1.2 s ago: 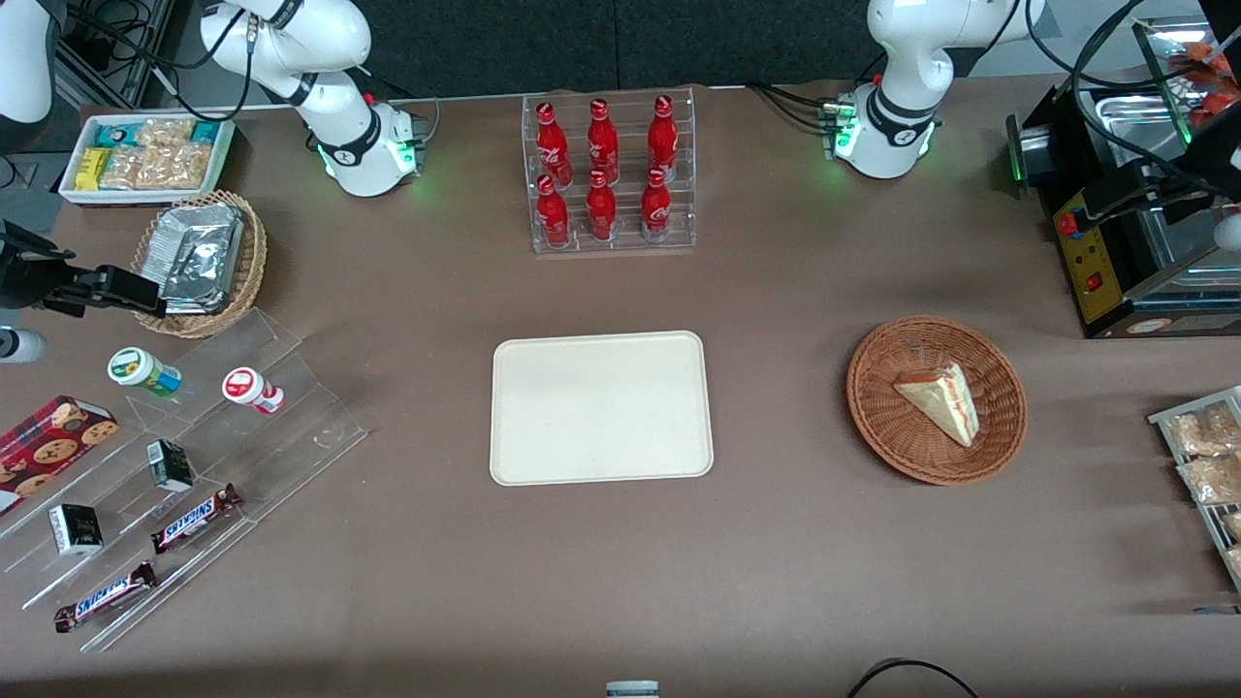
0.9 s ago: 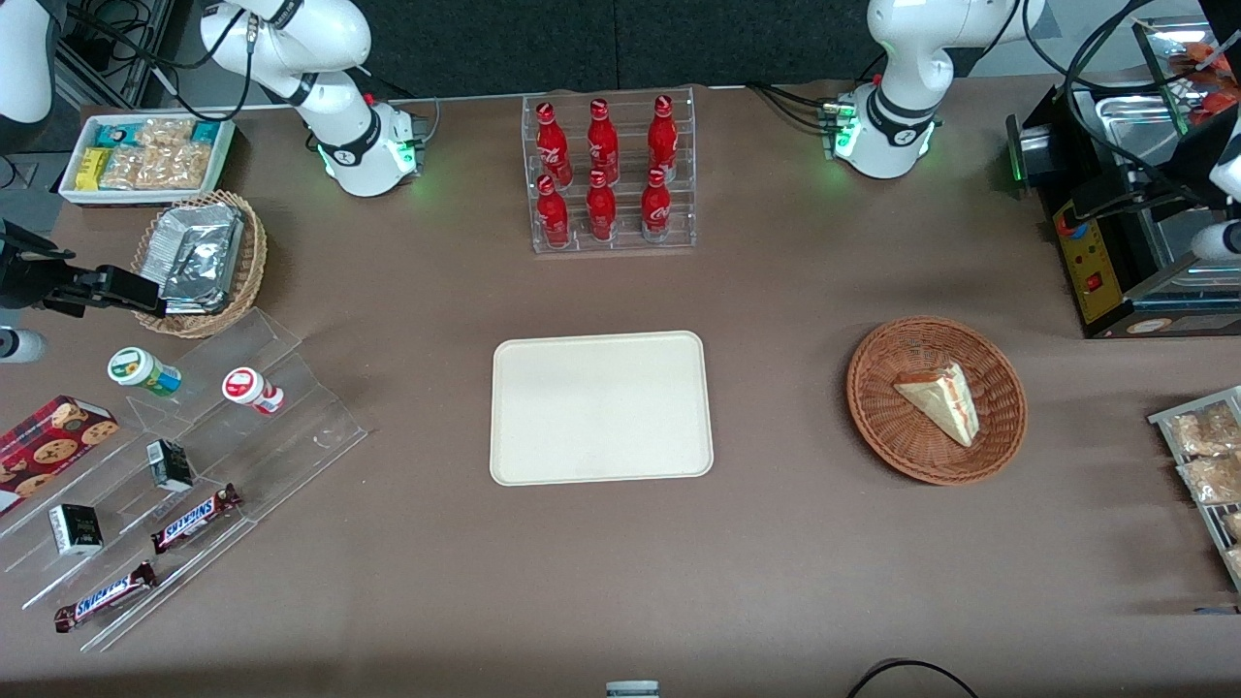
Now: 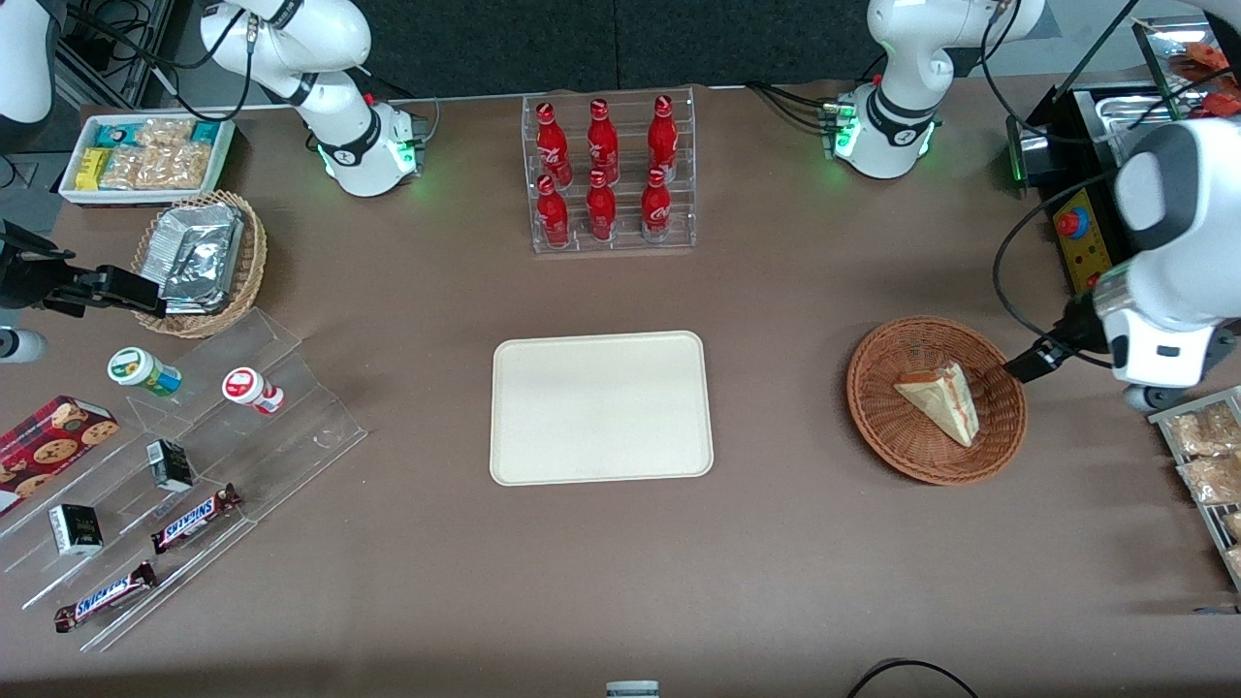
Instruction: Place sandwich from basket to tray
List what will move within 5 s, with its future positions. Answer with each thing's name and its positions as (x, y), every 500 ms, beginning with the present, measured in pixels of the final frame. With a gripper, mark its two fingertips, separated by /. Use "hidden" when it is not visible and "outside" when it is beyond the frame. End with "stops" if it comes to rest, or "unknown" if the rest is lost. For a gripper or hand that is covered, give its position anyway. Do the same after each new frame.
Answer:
triangular sandwich: (942, 401) (942, 401) (942, 401) (942, 401) (942, 401) (956, 393) (907, 378) (791, 383) (661, 400) (630, 413) (624, 411)
gripper: (1012, 369)/(1059, 330) (981, 386)/(1009, 344) (936, 398)/(965, 359) (927, 404)/(955, 365) (927, 396)/(945, 372) (945, 379)/(953, 370) (914, 339)/(922, 334) (773, 336)/(782, 333) (658, 360)/(666, 359) (627, 380)/(635, 379) (619, 383)/(627, 382)

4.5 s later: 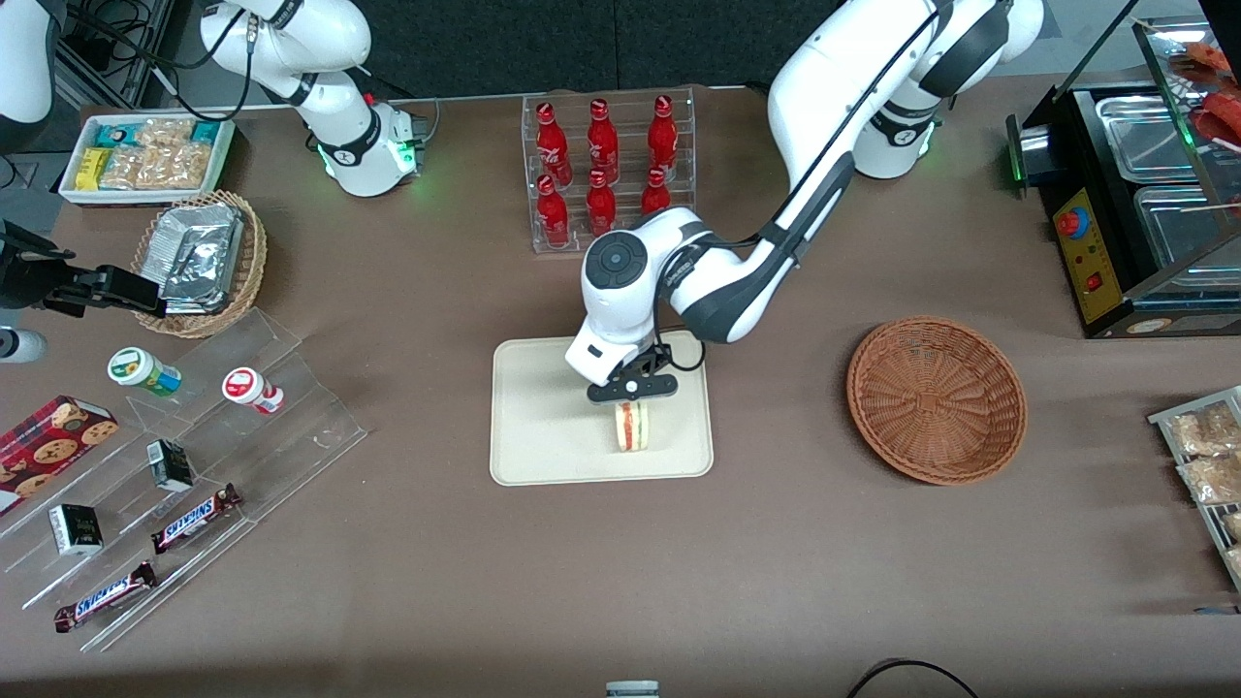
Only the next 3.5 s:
gripper: (627, 380)/(635, 379) (619, 383)/(627, 382) (612, 381)/(622, 379) (602, 388)/(648, 379) (693, 362)/(756, 335) (859, 307)/(931, 279) (1008, 247)/(1086, 233) (1051, 227)/(1128, 218)

